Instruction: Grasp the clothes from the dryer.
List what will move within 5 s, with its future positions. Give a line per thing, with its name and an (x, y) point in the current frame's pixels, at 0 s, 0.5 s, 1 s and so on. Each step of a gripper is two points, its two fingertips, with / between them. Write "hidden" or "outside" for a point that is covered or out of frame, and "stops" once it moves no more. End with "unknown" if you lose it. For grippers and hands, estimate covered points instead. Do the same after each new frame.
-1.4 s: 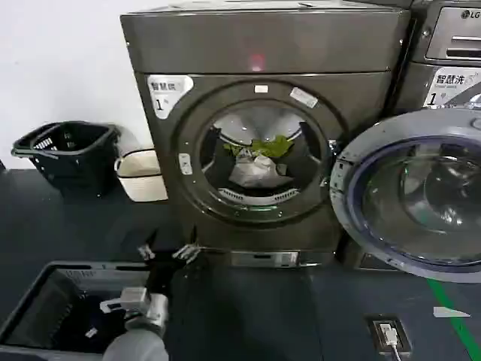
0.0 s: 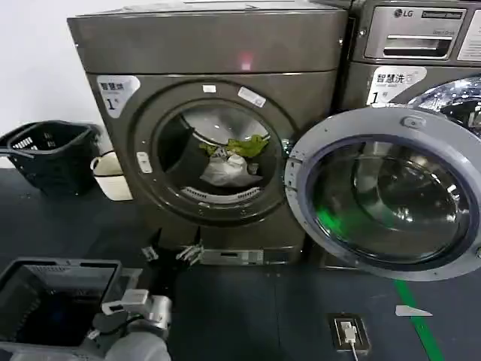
light gray garment: (230, 171) (224, 174) (218, 177) (215, 181) (214, 190) (213, 199) (213, 209) (213, 220) (212, 235) stops
black two-finger gripper: (160, 228)/(199, 226) (159, 226)/(198, 224) (159, 224)/(197, 222) (156, 222)/(195, 220) (156, 222)/(195, 220) (156, 221)/(195, 219) (156, 220)/(195, 218) (156, 219)/(195, 217) (158, 217)/(198, 216) (170, 208)/(205, 207) (182, 205)/(213, 206)

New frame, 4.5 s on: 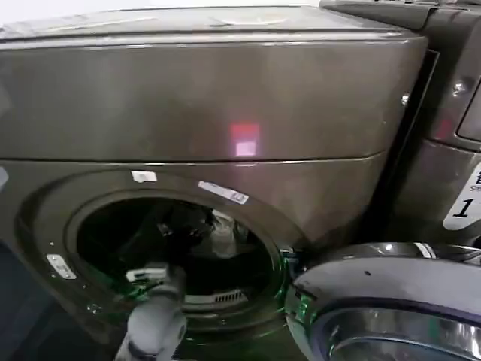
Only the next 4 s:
light gray garment: (212, 235) (212, 235) (211, 236) (206, 238) (205, 239) (209, 239) (218, 235) (221, 232) (214, 232)
black two-finger gripper: (170, 208)/(205, 207) (182, 205)/(213, 206) (191, 204)/(219, 207) (193, 213)/(218, 217) (198, 218)/(216, 222) (205, 219)/(214, 221) (212, 214)/(217, 216) (211, 211)/(216, 213) (204, 213)/(209, 215)

